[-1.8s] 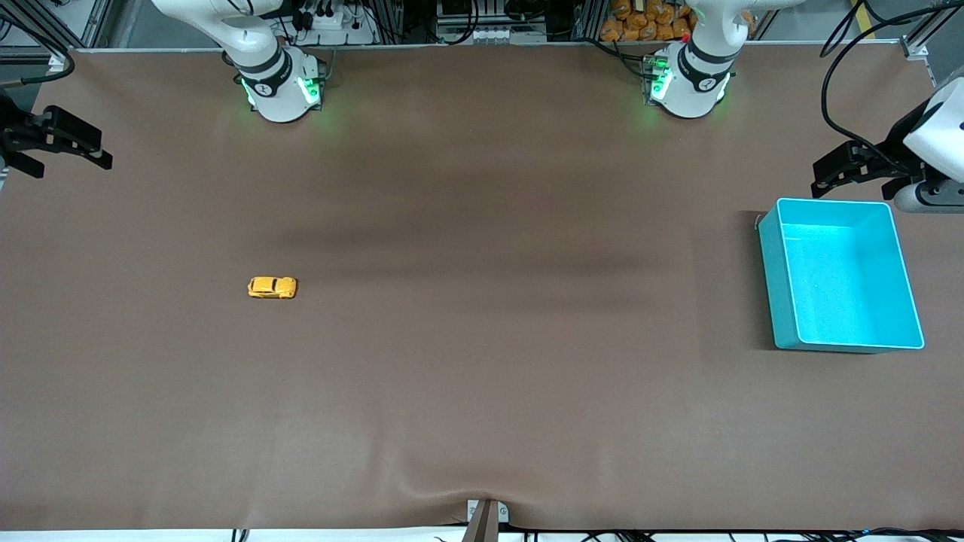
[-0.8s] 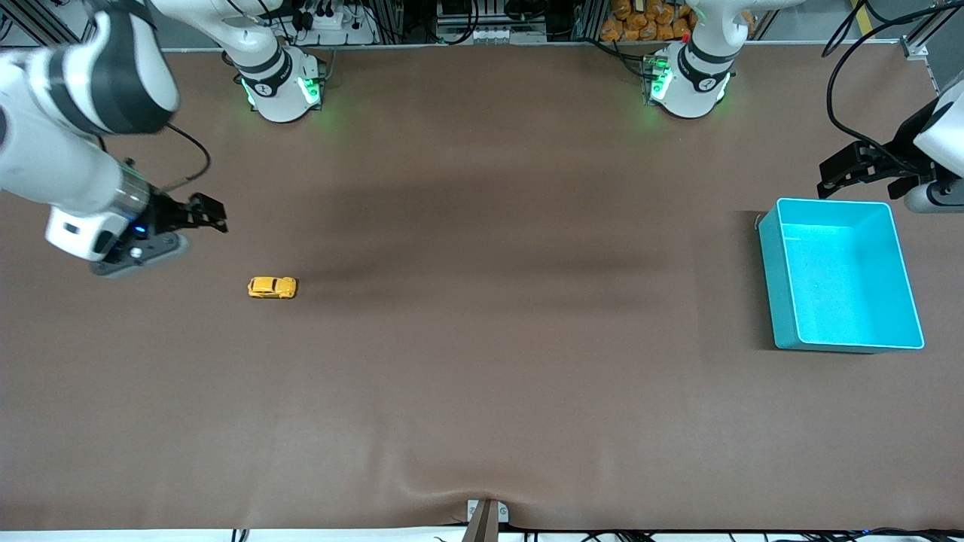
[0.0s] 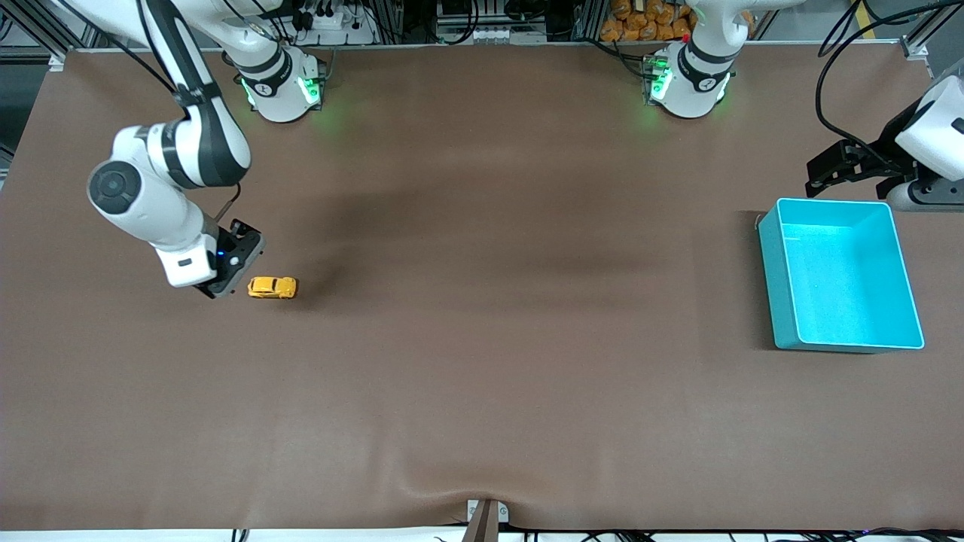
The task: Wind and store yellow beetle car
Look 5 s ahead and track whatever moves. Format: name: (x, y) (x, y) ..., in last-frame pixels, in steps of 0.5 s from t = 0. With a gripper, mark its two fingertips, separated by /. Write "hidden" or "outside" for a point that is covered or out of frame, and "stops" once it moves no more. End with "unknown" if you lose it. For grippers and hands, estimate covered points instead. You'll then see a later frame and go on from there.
yellow toy beetle car: (273, 288) (273, 288) (273, 288) (273, 288) (273, 288) (273, 288) (274, 288) (274, 288) (271, 288) (259, 288) (246, 289)
robot's right gripper: (230, 288)/(256, 253) (254, 297)/(267, 259) (263, 300)/(272, 268) (266, 302)/(273, 272) (269, 300)/(275, 271) (271, 297)/(275, 275) (274, 295)/(277, 278) (274, 295)/(277, 278) (272, 295)/(275, 278) (257, 296)/(260, 279) (246, 297)/(249, 280)

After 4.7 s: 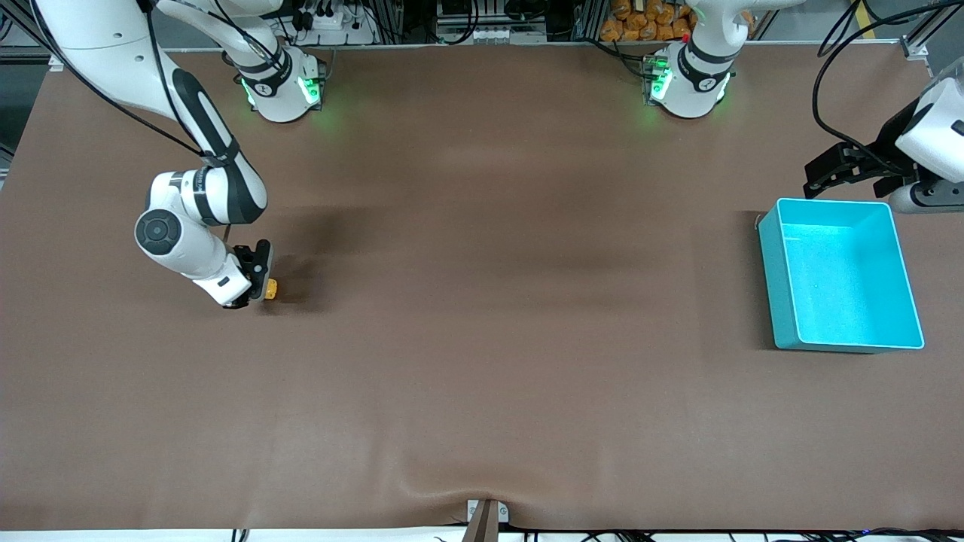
yellow toy beetle car: (253, 289) (240, 289) (226, 290) (211, 291) (197, 291) (186, 291) (178, 291) (174, 291) (262, 291) (481, 282) (608, 268)
robot's right gripper: (253, 297)/(256, 280) (240, 297)/(243, 280) (223, 298)/(227, 281) (208, 299)/(211, 282) (193, 299)/(197, 282) (184, 299)/(188, 282) (175, 299)/(179, 282) (168, 303)/(172, 283) (145, 319)/(153, 280) (142, 318)/(151, 278) (136, 319)/(147, 279)

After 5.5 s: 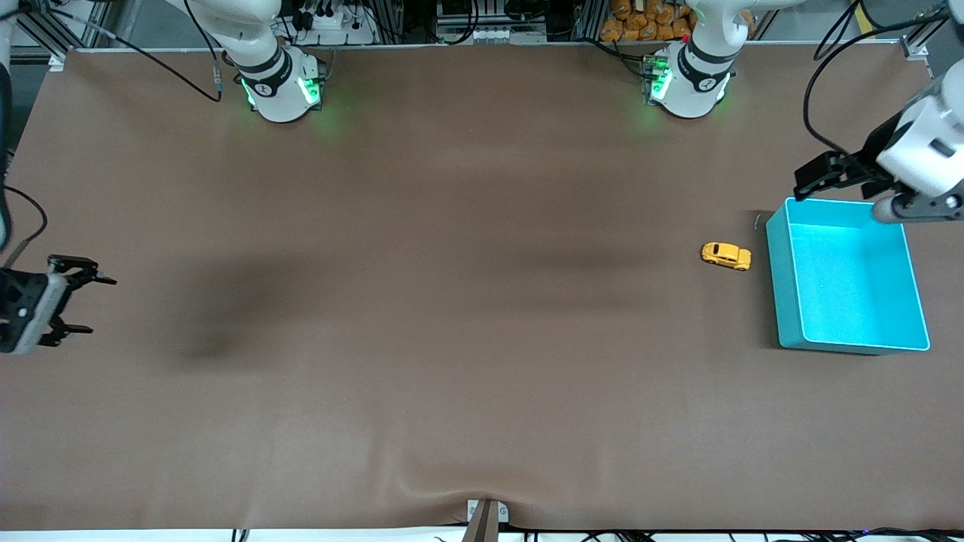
yellow toy beetle car: (726, 256) (726, 256) (726, 256) (726, 256) (726, 256) (726, 256) (726, 256) (725, 257) (726, 258) (747, 258) (798, 252)
robot's left gripper: (799, 196)/(860, 193) (760, 233)/(810, 220) (725, 254)/(764, 232) (723, 264)/(750, 234) (715, 274)/(735, 242) (717, 278)/(733, 244) (722, 276)/(737, 241) (724, 267)/(730, 250) (723, 269)/(730, 252) (747, 269)/(754, 250) (796, 266)/(809, 248)
robot's right gripper: (90, 328)/(112, 284) (81, 318)/(126, 280) (64, 280)/(118, 255) (30, 244)/(90, 231) (52, 212)/(111, 206) (58, 209)/(118, 202) (64, 209)/(126, 202) (60, 206)/(121, 200) (59, 197)/(120, 191) stops

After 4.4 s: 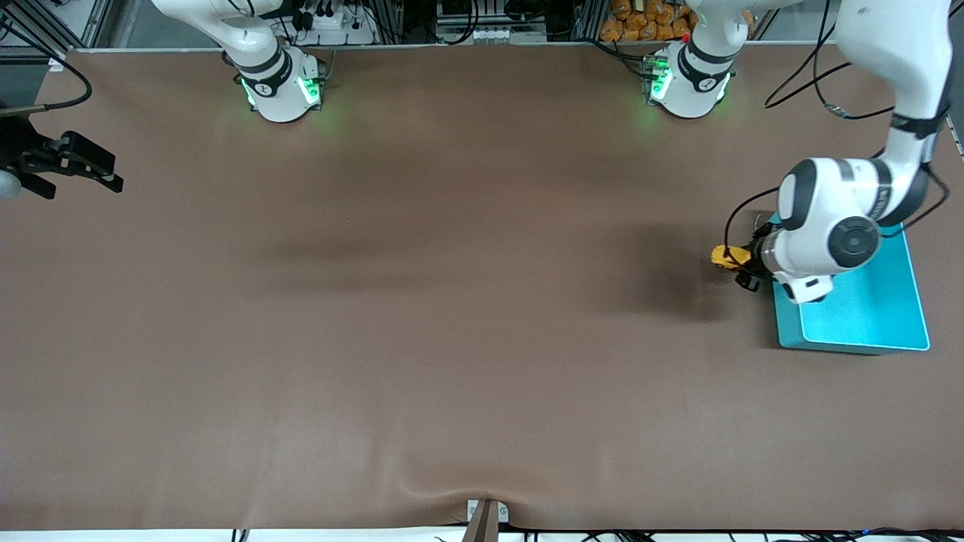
yellow toy beetle car: (735, 259) (786, 254) (837, 259) (855, 268) (841, 274) (832, 276) stops
robot's left gripper: (737, 270)/(744, 251) (781, 267)/(793, 249) (843, 263)/(862, 250) (847, 277)/(869, 269) (830, 278)/(851, 274) (823, 280)/(844, 277) (821, 285)/(854, 279) (851, 287)/(900, 278) (893, 256)/(949, 241) (883, 231)/(948, 221) (819, 196)/(886, 196)

